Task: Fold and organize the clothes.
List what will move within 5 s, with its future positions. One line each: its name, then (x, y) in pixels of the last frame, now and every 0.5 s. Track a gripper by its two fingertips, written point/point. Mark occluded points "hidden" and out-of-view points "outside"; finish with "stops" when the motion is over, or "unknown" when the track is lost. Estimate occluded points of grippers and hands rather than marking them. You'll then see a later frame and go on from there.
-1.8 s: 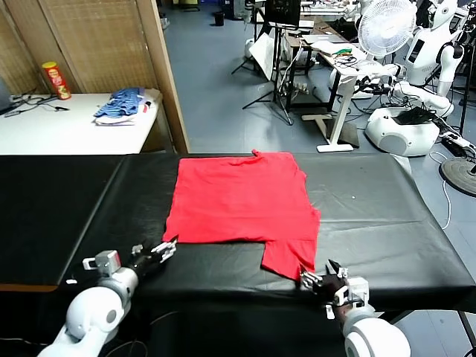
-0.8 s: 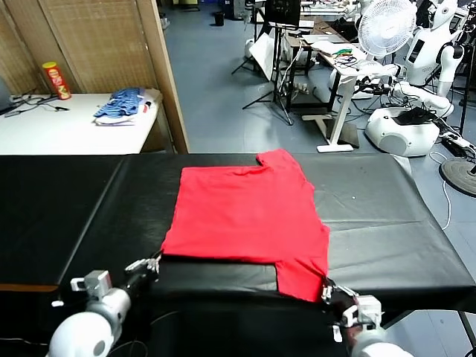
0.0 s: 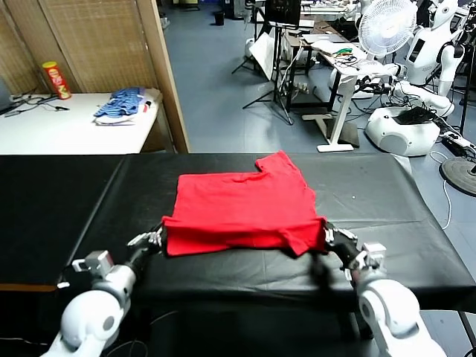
red T-shirt: (246, 208) (244, 205) (244, 205) (244, 208) (243, 217) (244, 232) stops
robot's left gripper: (163, 222)/(165, 222) (162, 220)/(169, 220) (161, 239)/(185, 237) (166, 244)/(168, 244) (155, 262)/(157, 263) (139, 283)/(156, 284) (143, 227)/(171, 228) (168, 196)/(191, 195) (171, 191)/(193, 189) (183, 189)/(185, 189) (176, 185)/(178, 185)
robot's right gripper: (312, 207)/(310, 207) (324, 214)/(304, 218) (321, 232)/(305, 236) (320, 241)/(317, 241) (323, 272)/(321, 273) (345, 254)/(317, 262) (343, 193)/(315, 197) (317, 177)/(293, 179) (304, 179)/(285, 179) (291, 175)/(290, 175) (298, 181)/(296, 181)

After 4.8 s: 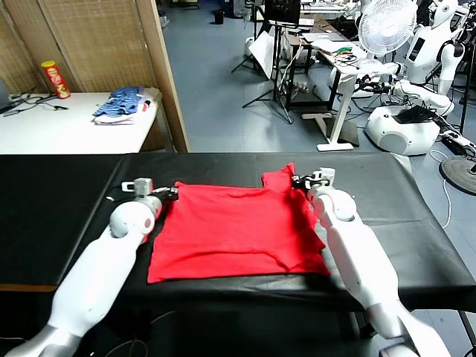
red T-shirt: (242, 230) (241, 235) (239, 244) (239, 247) (239, 247) (239, 246) (239, 245) (239, 244) (239, 244) (240, 244) (211, 242)
robot's left gripper: (178, 185)/(180, 185) (169, 200)/(171, 200) (164, 223)/(166, 223) (163, 241)/(165, 241) (150, 232)/(174, 237) (163, 223)/(188, 221) (170, 221)/(174, 221) (163, 214)/(168, 214) (146, 224)/(173, 221) (159, 245)/(179, 243) (155, 239)/(157, 239)
robot's right gripper: (293, 173)/(291, 173) (307, 199)/(305, 199) (310, 219)/(308, 220) (309, 232)/(306, 233) (338, 213)/(311, 216) (321, 215)/(299, 216) (310, 217)/(308, 217) (324, 213)/(307, 213) (337, 209)/(309, 209) (339, 206)/(311, 207) (342, 205)/(312, 207)

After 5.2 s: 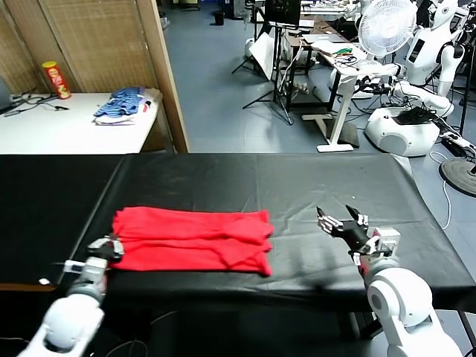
red T-shirt: (192, 241) (200, 240) (208, 239) (216, 239) (216, 239) (216, 239) (216, 239) (207, 237) (162, 227) (118, 215) (170, 231)
robot's left gripper: (124, 232)/(127, 232) (154, 228)/(157, 228) (227, 223)/(230, 223) (236, 222)/(249, 223) (179, 220)/(206, 220) (164, 228)/(189, 223) (174, 239)/(193, 230) (182, 234)/(184, 233) (134, 218)/(136, 219) (94, 194)/(97, 195) (202, 223)/(205, 224)
robot's right gripper: (344, 207)/(314, 208) (352, 213)/(321, 214) (353, 220)/(322, 219) (332, 216)/(303, 218) (261, 212)/(236, 222) (263, 211)/(238, 223) (286, 197)/(258, 201) (314, 200)/(284, 201) (332, 215)/(301, 217) (328, 219)/(297, 221) (310, 228)/(281, 233)

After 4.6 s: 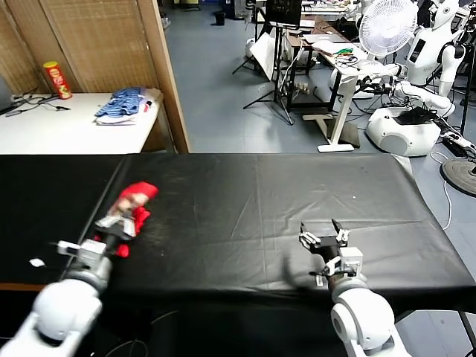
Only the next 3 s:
red T-shirt: (126, 216) (181, 235) (182, 235) (188, 234) (225, 227) stops
robot's left gripper: (117, 202)/(120, 203) (210, 225)/(218, 226) (202, 214)/(228, 220) (176, 219)/(203, 220) (161, 223)/(188, 224) (155, 235)/(184, 235) (141, 277)/(172, 279)
robot's right gripper: (328, 221)/(297, 223) (304, 231)/(276, 237) (254, 242)/(229, 248) (223, 237)/(220, 238) (272, 212)/(263, 218) (314, 230)/(284, 238) (348, 288)/(313, 292)

